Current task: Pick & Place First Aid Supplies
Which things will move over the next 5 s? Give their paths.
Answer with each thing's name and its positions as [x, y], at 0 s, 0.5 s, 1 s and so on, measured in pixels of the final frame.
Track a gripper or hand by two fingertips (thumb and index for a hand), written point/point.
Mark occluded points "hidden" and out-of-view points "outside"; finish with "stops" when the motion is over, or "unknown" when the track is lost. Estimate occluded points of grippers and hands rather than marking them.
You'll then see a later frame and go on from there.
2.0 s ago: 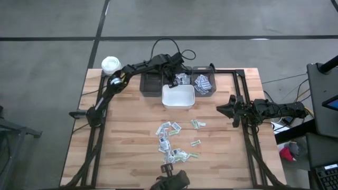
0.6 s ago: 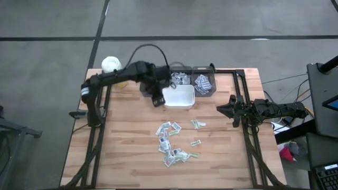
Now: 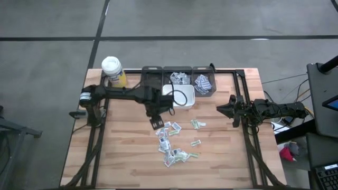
robot's left gripper: [155, 117]/[157, 122] [167, 121]/[168, 126] [162, 129]/[163, 134] [159, 135]/[160, 140] [164, 140]/[164, 145] [165, 140]/[165, 145] [165, 140]/[165, 145] [165, 142]/[165, 147] [166, 143]/[166, 147] [166, 144]/[166, 145] [165, 142]/[165, 142]

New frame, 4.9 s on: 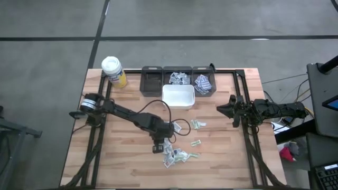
white and blue wipe packet: [164, 146] hidden hidden hidden hidden hidden hidden [170, 82] stops
robot's left gripper: [164, 143]/[164, 143] [180, 144]/[180, 144] [185, 101]/[185, 101] [176, 81]/[176, 81] [170, 68]/[170, 68] [172, 71]/[172, 71] [171, 76]/[171, 76] [171, 77]/[171, 77] [171, 75]/[171, 77] [159, 75]/[160, 79] [156, 109]/[155, 113]

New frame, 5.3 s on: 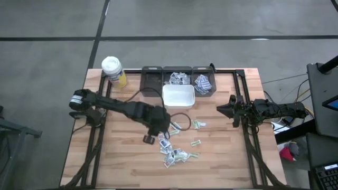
white and blue wipe packet: [164, 144] [164, 144] [164, 144] [164, 144] [164, 144] [164, 144] hidden hidden hidden hidden [170, 80]
robot's left gripper: [162, 127]/[161, 132] [166, 138]/[164, 142] [169, 139]/[167, 142] [170, 139]/[168, 142] [169, 140]/[167, 143] [169, 141]/[169, 141] [170, 138]/[170, 138] [184, 115]/[184, 115] [175, 88]/[175, 88] [170, 72]/[170, 72] [173, 74]/[173, 74]

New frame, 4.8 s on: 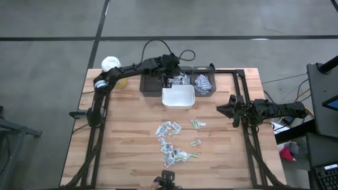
robot's left gripper: [172, 73]/[172, 73] [173, 73]/[173, 73] [173, 75]/[173, 75] [172, 68]/[173, 71] [163, 93]/[164, 97] [163, 123]/[162, 127] [168, 134]/[167, 138] [168, 143]/[166, 146] [170, 144]/[168, 148] [169, 144]/[168, 146] [169, 145]/[168, 145]

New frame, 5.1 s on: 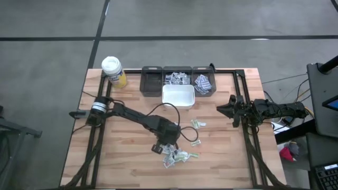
white and blue wipe packet: [168, 148] [172, 145] hidden hidden hidden [169, 80] [171, 79] stops
human hand: outside outside outside outside outside [151, 183]/[159, 176] [156, 176]/[164, 170] [157, 172]/[166, 166] [155, 177]/[163, 170] [152, 185]/[156, 179] outside
robot's left gripper: [168, 144]/[168, 144] [179, 142]/[179, 142] [187, 100]/[187, 100] [171, 84]/[171, 84] [167, 77]/[167, 77] [170, 74]/[170, 74] [176, 73]/[176, 73] [173, 76]/[173, 76] [174, 75]/[174, 75] [173, 65]/[172, 69] [165, 83]/[164, 87]

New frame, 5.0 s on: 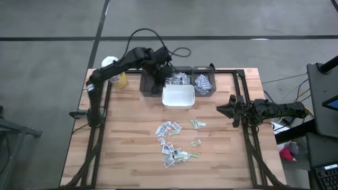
white and blue wipe packet: [166, 150] [166, 150] [166, 150] [166, 150] [166, 150] [166, 150] [166, 150] [166, 151] hidden [155, 156] [155, 156]
robot's left gripper: [165, 83]/[164, 87] [163, 127]/[160, 131] [162, 140]/[160, 144] [163, 147]/[160, 150] [166, 147]/[163, 149] [167, 149]/[164, 150] [167, 149]/[164, 150] [166, 150]/[166, 150] [164, 149]/[164, 149] [153, 155]/[153, 155] [153, 154]/[153, 154]

